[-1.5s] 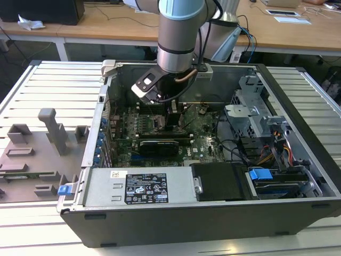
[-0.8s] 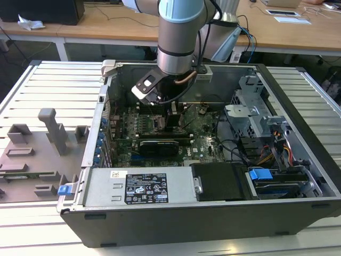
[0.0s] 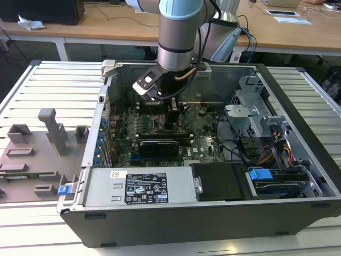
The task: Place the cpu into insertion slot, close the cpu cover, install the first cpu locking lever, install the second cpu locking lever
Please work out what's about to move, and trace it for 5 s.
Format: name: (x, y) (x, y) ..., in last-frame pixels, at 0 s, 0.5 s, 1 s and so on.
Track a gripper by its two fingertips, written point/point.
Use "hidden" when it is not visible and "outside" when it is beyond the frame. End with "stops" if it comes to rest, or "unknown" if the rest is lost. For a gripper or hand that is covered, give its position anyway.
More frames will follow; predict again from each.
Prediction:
gripper: (169, 128)/(167, 117) (168, 129)/(167, 118) (168, 129)/(167, 119) (168, 130)/(168, 119) (168, 131)/(168, 120) (168, 131)/(168, 120) (169, 131)/(167, 119) (169, 128)/(168, 116) (169, 122)/(168, 113) (169, 114)/(169, 112) (170, 106)/(170, 106)

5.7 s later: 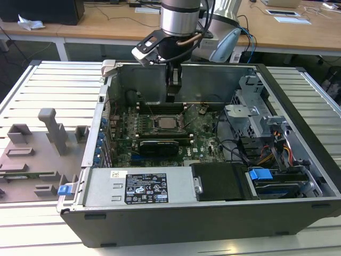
gripper: (170, 103)/(170, 103) (170, 103)/(170, 102) (171, 103)/(171, 102) (178, 103)/(178, 103) (185, 103)/(185, 103) (192, 103)/(192, 103) (199, 103)/(199, 103) (208, 103)/(208, 102) (213, 102)/(213, 102) (213, 102)/(213, 102) (210, 105)/(210, 105)

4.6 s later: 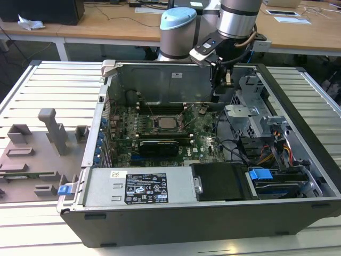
gripper: (212, 103)/(212, 103) (210, 105)/(210, 105) (209, 106)/(209, 106) (209, 107)/(209, 107) (208, 109)/(208, 108) (208, 110)/(208, 109) (208, 111)/(208, 111) (207, 112)/(207, 112) (206, 113)/(206, 112) (203, 113)/(203, 113) (200, 114)/(200, 113)

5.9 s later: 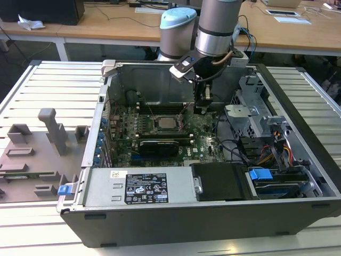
metal CPU socket cover: (184, 115) (183, 115) (182, 115) (181, 115) (180, 114) (179, 114) (177, 115) (171, 119) (167, 123) stops
metal CPU locking lever: (187, 121) (185, 120) (184, 119) (183, 119) (182, 119) (181, 119) (180, 119) (179, 119) (178, 119) (177, 119) (175, 120)
gripper: (196, 114)/(196, 113) (194, 114)/(194, 113) (191, 114)/(191, 114) (190, 114)/(190, 114) (188, 114)/(188, 114) (187, 114)/(187, 114) (186, 114)/(186, 114) (184, 114)/(184, 114) (182, 114)/(182, 114) stops

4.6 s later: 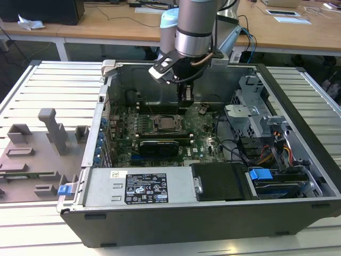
metal CPU locking lever: (177, 119) (175, 120) (172, 122) (170, 124) (168, 125) (167, 126) stops
gripper: (181, 115)/(181, 115) (179, 116)/(179, 115) (176, 118)/(176, 118) (166, 121)/(166, 121) (160, 122)/(160, 122) (157, 123)/(157, 123) stops

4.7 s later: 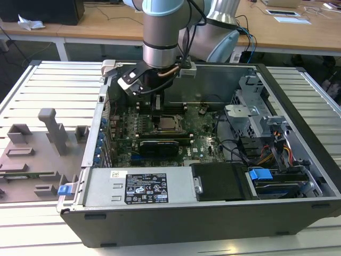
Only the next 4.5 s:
gripper: (156, 122)/(156, 122) (156, 123)/(156, 123) (157, 124)/(157, 124) (160, 124)/(160, 124) (166, 124)/(166, 124) (171, 120)/(171, 120) (165, 120)/(165, 120) (160, 121)/(160, 121) (156, 123)/(156, 123) (156, 124)/(156, 124)

